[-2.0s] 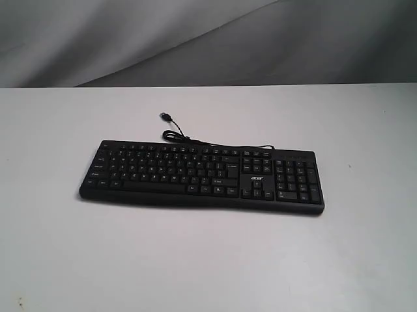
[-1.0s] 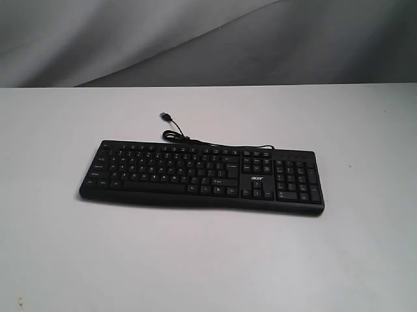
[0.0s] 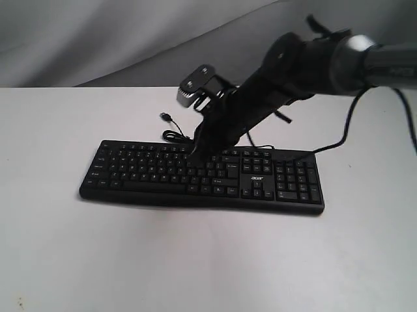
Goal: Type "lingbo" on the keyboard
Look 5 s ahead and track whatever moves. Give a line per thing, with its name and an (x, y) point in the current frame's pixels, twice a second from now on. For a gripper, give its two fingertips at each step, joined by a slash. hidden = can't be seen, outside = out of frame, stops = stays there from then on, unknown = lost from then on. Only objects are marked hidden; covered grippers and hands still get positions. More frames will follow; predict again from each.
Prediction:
robot's right gripper: (192, 153)/(192, 153) (180, 167)/(180, 167) (186, 172)/(186, 172) (188, 171)/(188, 171) (189, 170)/(189, 170) (181, 153)/(181, 153) (178, 156)/(178, 156) (177, 157)/(177, 157) (173, 153)/(173, 153) (163, 166)/(163, 166) (164, 173)/(164, 173)

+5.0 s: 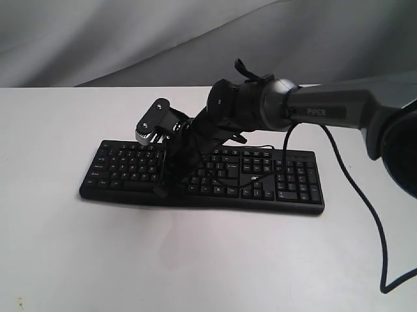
robot's right gripper: (164, 173)/(164, 173) (163, 175)/(163, 175) (161, 172)/(161, 172) (143, 164)/(143, 164) (148, 168)/(148, 168) (149, 169)/(149, 169) (149, 166)/(149, 166) (151, 173)/(151, 173) (154, 170)/(154, 170) (184, 158)/(184, 158) (184, 158)/(184, 158)

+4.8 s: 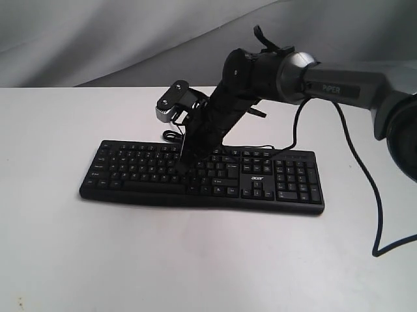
robot's right gripper: (185, 160)/(185, 160) (184, 161)/(184, 161) (186, 162)/(186, 162) (187, 164)/(187, 164) (184, 141)/(184, 141) (217, 15)/(217, 15) outside outside outside outside outside

